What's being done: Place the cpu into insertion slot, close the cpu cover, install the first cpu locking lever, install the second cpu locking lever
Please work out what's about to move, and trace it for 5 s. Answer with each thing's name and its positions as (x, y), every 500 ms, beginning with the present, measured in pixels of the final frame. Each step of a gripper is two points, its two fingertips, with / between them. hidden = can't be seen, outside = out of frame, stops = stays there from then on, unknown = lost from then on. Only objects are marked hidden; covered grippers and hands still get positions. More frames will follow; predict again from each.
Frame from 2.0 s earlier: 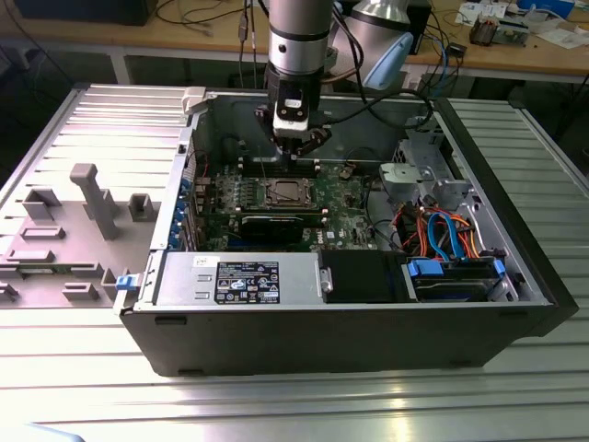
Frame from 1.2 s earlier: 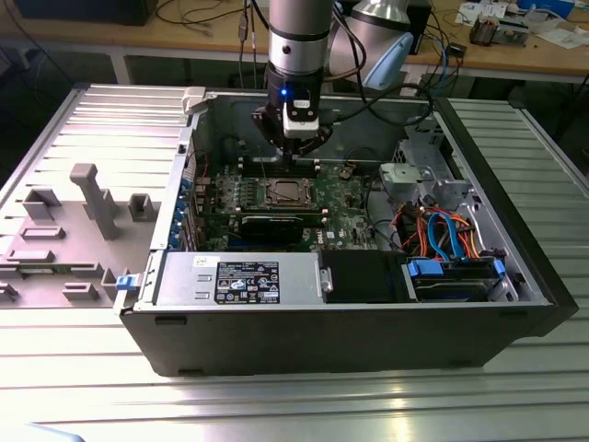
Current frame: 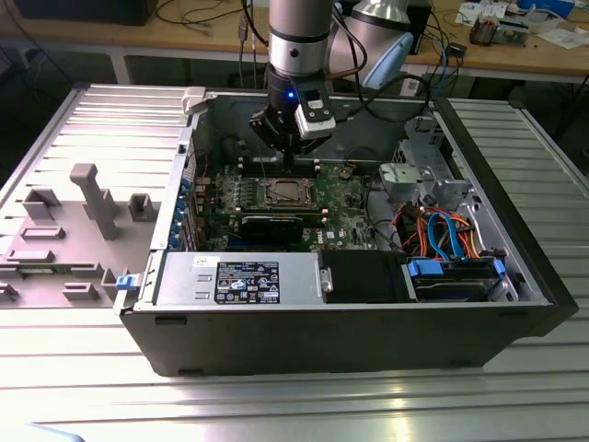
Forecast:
gripper: (288, 168)/(288, 168) (288, 169)/(288, 169) (288, 169)/(287, 169) (290, 165)/(289, 165) (285, 164)/(285, 164) (282, 165)/(282, 165) (280, 165)/(280, 165) (275, 165)/(274, 165) (273, 165)/(272, 165) (269, 165)/(269, 165) (262, 165)/(262, 165)

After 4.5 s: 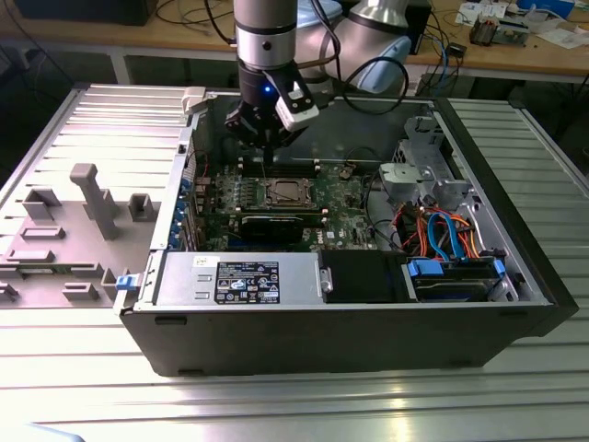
gripper: (269, 165)/(269, 165) (262, 165)/(262, 165) (253, 165)/(252, 165) (250, 163)/(250, 163) stops

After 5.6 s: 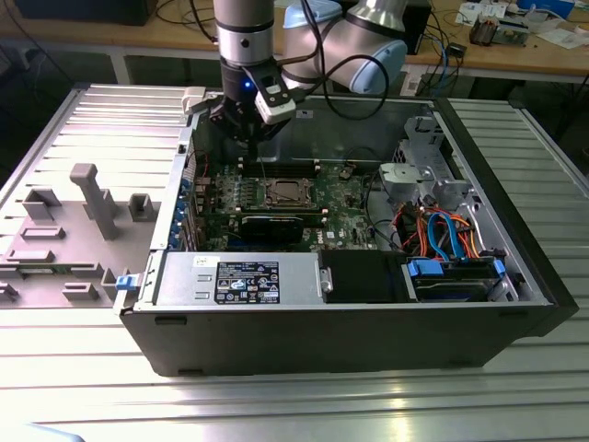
metal CPU locking lever: (262, 163) (264, 163) (266, 162) (275, 166) (283, 169) stops
gripper: (254, 158)/(253, 158) (259, 158)/(259, 158) (262, 158)/(262, 158) (266, 158)/(265, 158) (267, 160)/(267, 160) (268, 160)/(268, 160) (272, 162)/(272, 162) (275, 165)/(275, 165) stops

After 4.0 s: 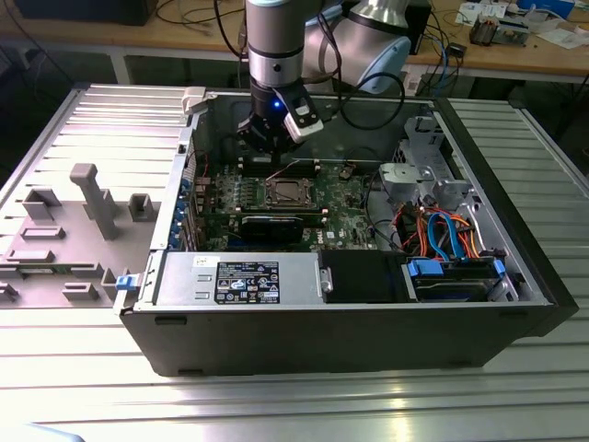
gripper: (276, 167)/(276, 167) (276, 167)/(276, 167) (276, 167)/(276, 167) (277, 168)/(277, 168) (278, 167)/(278, 167) (280, 167)/(280, 167) (282, 168)/(282, 168) (283, 168)/(283, 168) (286, 168)/(286, 168) stops

